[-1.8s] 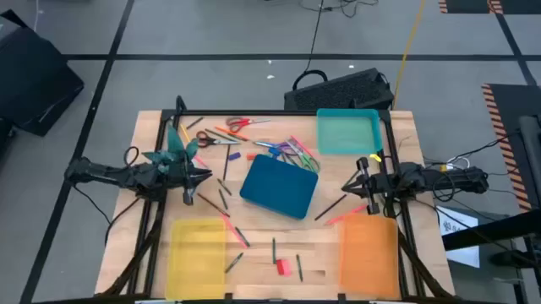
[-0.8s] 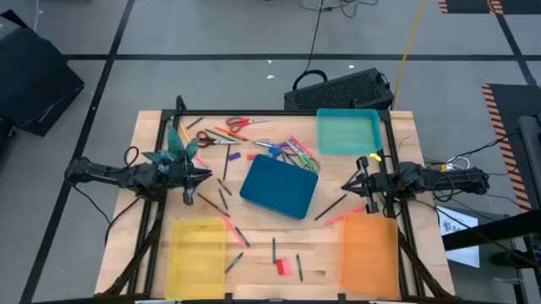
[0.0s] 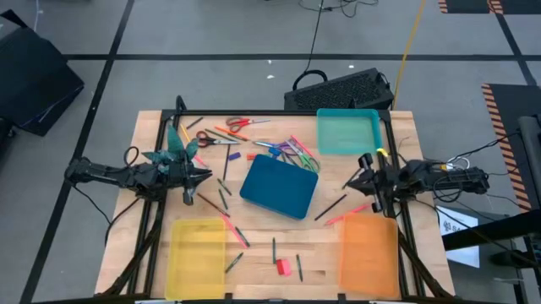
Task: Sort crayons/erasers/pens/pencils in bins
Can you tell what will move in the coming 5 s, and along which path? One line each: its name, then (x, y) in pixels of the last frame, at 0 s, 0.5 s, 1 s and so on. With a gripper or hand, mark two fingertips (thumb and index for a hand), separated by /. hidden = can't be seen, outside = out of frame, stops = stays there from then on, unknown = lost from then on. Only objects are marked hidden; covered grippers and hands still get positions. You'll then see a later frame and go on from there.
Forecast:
dark pencil: (353, 177) (353, 177) hidden (353, 177) (353, 177) (354, 177) (354, 177) (354, 177) hidden (343, 132) hidden
robot's right gripper: (345, 185)/(345, 185) (336, 169)/(336, 169) (345, 192)/(345, 192) (348, 185)/(355, 187) (352, 178)/(356, 183) (351, 181)/(353, 183) (352, 183)/(353, 184) (348, 182)/(349, 183) (339, 162)/(340, 162) (341, 119)/(342, 119) (349, 129)/(349, 128)

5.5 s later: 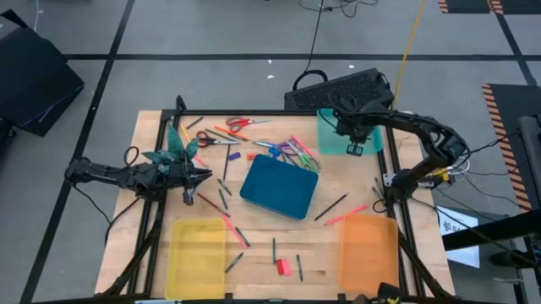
dark pencil: (330, 207) (330, 207) (330, 207) (330, 207) (330, 207) (338, 200) (345, 191) (345, 166) (345, 133) (344, 134) (343, 139)
robot's left gripper: (213, 172)/(213, 175) (213, 172)/(213, 175) (213, 172)/(213, 175) (213, 172)/(213, 175) (213, 172)/(213, 175) (213, 172)/(213, 175) (213, 172)/(213, 175) (213, 172)/(213, 175) (213, 172)/(213, 175) (212, 171)/(212, 173) (204, 155)/(204, 157)
robot's right gripper: (359, 137)/(359, 136) (355, 148)/(356, 139) (342, 194)/(342, 183) (329, 208)/(329, 198) (335, 205)/(335, 198) (339, 196)/(339, 195) (353, 189)/(353, 188) (350, 166)/(350, 165) (351, 136)/(351, 135) (350, 136)/(351, 134) (345, 131)/(349, 124)

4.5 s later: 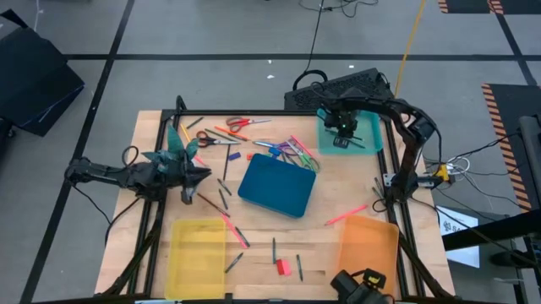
hand on the left: outside outside outside outside outside (191, 292)/(183, 284) (199, 292)/(187, 285) (207, 291)/(191, 285) (209, 288)/(191, 282) (208, 281)/(189, 275) (208, 277)/(189, 271)
robot's left gripper: (212, 171)/(212, 173) (204, 155)/(204, 157) (219, 147)/(219, 149) (231, 120)/(234, 122) (220, 113)/(222, 121) (216, 120)/(218, 128) (217, 130)/(225, 132) (213, 129)/(221, 127) (213, 134)/(220, 131) (211, 130)/(215, 128) (211, 127)/(212, 127)
robot's right gripper: (350, 136)/(351, 134) (345, 131)/(349, 124) (340, 131)/(347, 125) (323, 137)/(328, 129) (316, 143)/(321, 135) (316, 141)/(321, 134) (314, 140)/(319, 132) (313, 148)/(317, 139) (313, 150)/(316, 142) (314, 148)/(318, 139) (324, 136)/(330, 127)

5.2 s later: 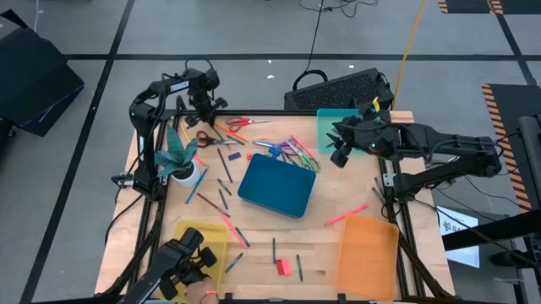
robot's left gripper: (211, 125)/(211, 125) (209, 111)/(209, 111) (213, 113)/(214, 112) (214, 128)/(219, 126) (214, 127)/(217, 126) (212, 127)/(215, 126) (212, 126)/(212, 125) (213, 107)/(213, 107) (233, 103)/(233, 103) (216, 116)/(221, 116) (210, 127)/(219, 126)
robot's right gripper: (327, 133)/(332, 124) (325, 125)/(330, 116) (325, 134)/(329, 125) (326, 139)/(330, 130) (326, 139)/(330, 130) (328, 140)/(331, 131) (329, 140)/(332, 130) (330, 141)/(334, 132) (311, 146)/(315, 133) (295, 174)/(300, 162) (297, 174)/(301, 161)

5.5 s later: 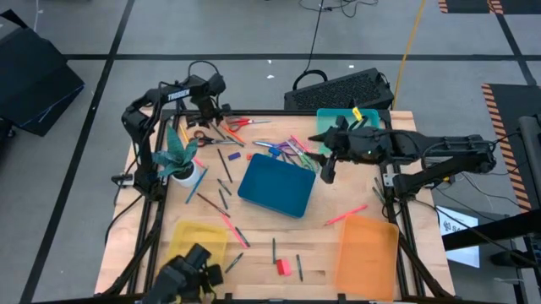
green pencil: (215, 127) (216, 128) (216, 128) (217, 128) (219, 129) (224, 131) (229, 135) (229, 135) (228, 135) stops
hand on the left: outside outside outside (205, 274)/(185, 270) (204, 279)/(185, 275) (204, 293)/(185, 288) (211, 287)/(192, 283) (213, 285)/(194, 282) (210, 282)/(189, 279) stops
robot's left gripper: (210, 128)/(217, 126) (207, 126)/(213, 122) (207, 125)/(212, 121) (208, 124)/(209, 123) (208, 120)/(208, 120) (207, 117)/(207, 117) (212, 124)/(216, 122) (214, 126)/(218, 124) (211, 127)/(215, 124) stops
robot's right gripper: (304, 151)/(309, 138) (309, 136)/(313, 124) (318, 125)/(323, 113) (331, 119)/(337, 107) (334, 123)/(340, 111) (335, 132)/(340, 121) (334, 133)/(340, 122) (332, 133)/(338, 122) (333, 139)/(339, 128) (332, 139)/(337, 127) (330, 130)/(335, 117)

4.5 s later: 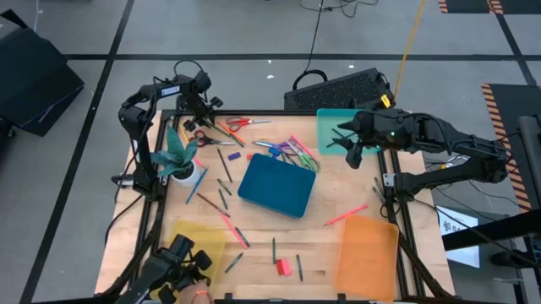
green pencil: (227, 135) (224, 134) (217, 130) (222, 132) hidden hidden hidden hidden hidden hidden hidden
robot's left gripper: (211, 129)/(214, 126) (212, 128)/(213, 127) (214, 128)/(214, 127) (229, 135)/(230, 135) (237, 132)/(239, 131) (235, 131)/(242, 128) (231, 133)/(238, 130) (232, 138)/(239, 136) (226, 132)/(233, 129) (221, 138)/(226, 135) (217, 144)/(219, 143)
robot's right gripper: (332, 139)/(337, 127) (330, 130)/(335, 117) (331, 131)/(336, 118) (335, 132)/(339, 119) (340, 131)/(345, 118) (335, 134)/(339, 121) (331, 142)/(334, 129) (328, 148)/(331, 135) stops

